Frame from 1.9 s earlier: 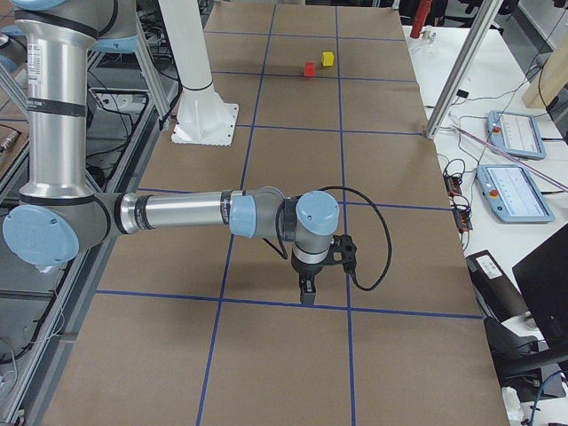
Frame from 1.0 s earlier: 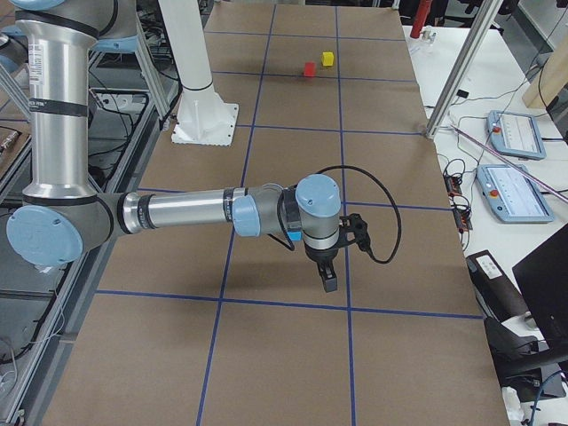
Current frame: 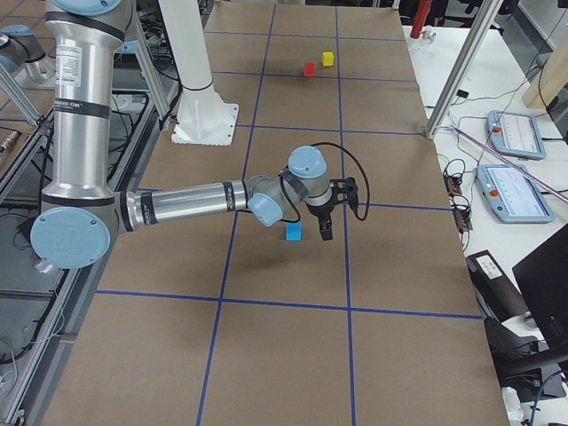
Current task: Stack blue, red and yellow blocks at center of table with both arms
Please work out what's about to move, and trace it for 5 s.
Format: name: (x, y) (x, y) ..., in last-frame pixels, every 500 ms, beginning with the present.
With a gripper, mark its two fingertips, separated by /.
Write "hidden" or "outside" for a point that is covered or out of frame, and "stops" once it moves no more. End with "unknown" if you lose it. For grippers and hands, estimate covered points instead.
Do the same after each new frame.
blue block: (294, 232) (294, 232) (294, 232) (294, 229) (298, 215) (312, 172) (326, 128) (318, 126) (311, 124) stops
robot's left gripper: outside outside outside outside outside outside outside outside outside outside outside/(330, 0)
robot's right gripper: (328, 212)/(331, 237) (311, 214)/(311, 236) (300, 216)/(300, 237) (293, 222)/(294, 241) (298, 212)/(299, 223) (325, 164)/(325, 173) (325, 121)/(323, 129) (313, 117)/(312, 124) (313, 117)/(311, 126) (326, 106)/(325, 120) (363, 115)/(364, 131)

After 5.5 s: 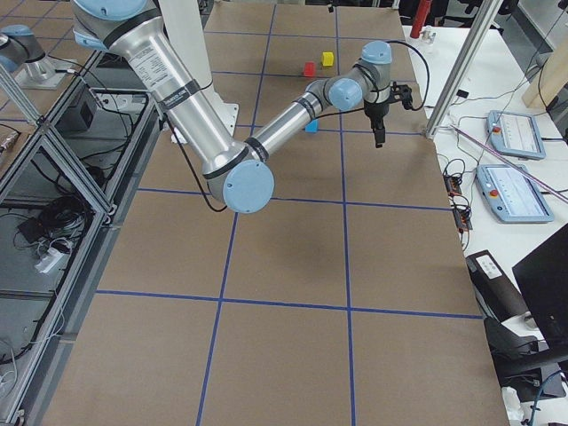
red block: (309, 69) (309, 69) (309, 69) (310, 68) (311, 68) (314, 76) (317, 89) (314, 102) (312, 111) stops
robot's left gripper: (328, 30)/(324, 36) (312, 57)/(309, 65) (309, 63)/(306, 71) (309, 67)/(305, 75) (309, 67)/(307, 73) (317, 70)/(314, 76) (316, 91)/(315, 98) (312, 105)/(311, 113) (312, 110)/(311, 117) stops
robot's right gripper: (379, 150)/(388, 170) (374, 183)/(387, 205) (374, 186)/(387, 208) (374, 186)/(387, 208) (372, 190)/(385, 213) (360, 219)/(372, 244) (348, 244)/(362, 271) (346, 247)/(359, 275) stops

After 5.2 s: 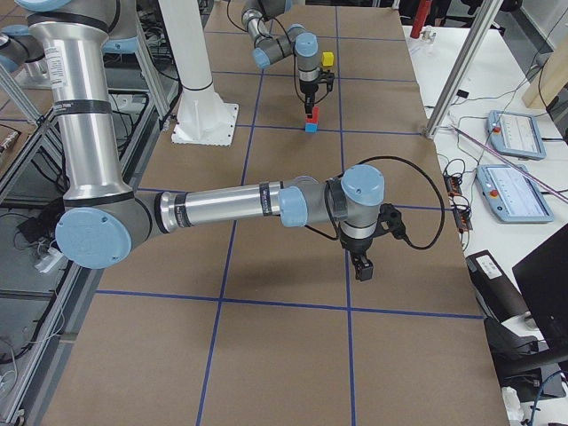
robot's left gripper: (312, 111)/(311, 118) (312, 107)/(310, 118) (319, 80)/(314, 92) (332, 42)/(323, 51) (330, 37)/(322, 45) (330, 41)/(329, 49) (326, 48)/(326, 57) (323, 52)/(323, 62) (323, 55)/(322, 64) (324, 57)/(323, 66) (325, 59)/(324, 65)

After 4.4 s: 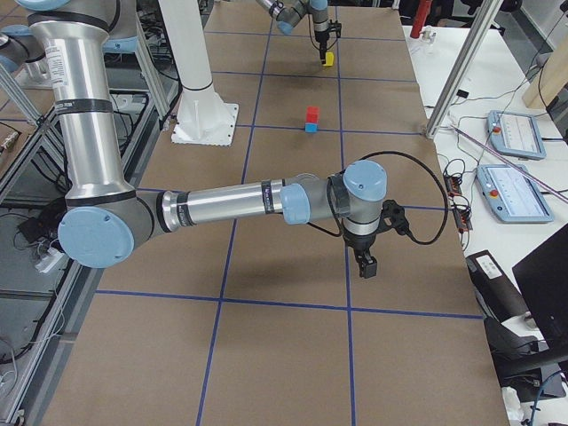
yellow block: (328, 59) (330, 58) (332, 57) (338, 56) (319, 81) (314, 92) (313, 98) (312, 104) stops
robot's left gripper: (324, 57)/(323, 66) (325, 60)/(324, 65) (331, 57)/(330, 63) (334, 56)/(333, 62) (315, 79)/(314, 86) (309, 94)/(308, 102) (307, 100)/(305, 108) stops

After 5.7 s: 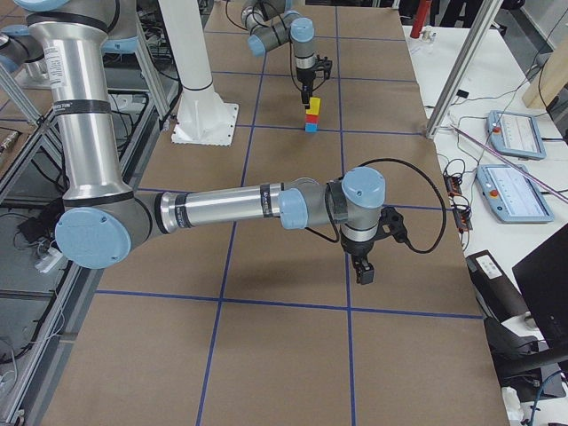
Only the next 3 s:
robot's left gripper: (311, 100)/(308, 109) (318, 77)/(315, 88) (334, 26)/(328, 37) outside/(328, 6) outside/(318, 1) outside/(309, 1) outside/(310, 1)
robot's right gripper: (348, 251)/(361, 280) (342, 259)/(353, 288) (327, 274)/(335, 305) (318, 287)/(323, 319) (312, 290)/(317, 323) (308, 292)/(313, 325) (308, 292)/(312, 325)

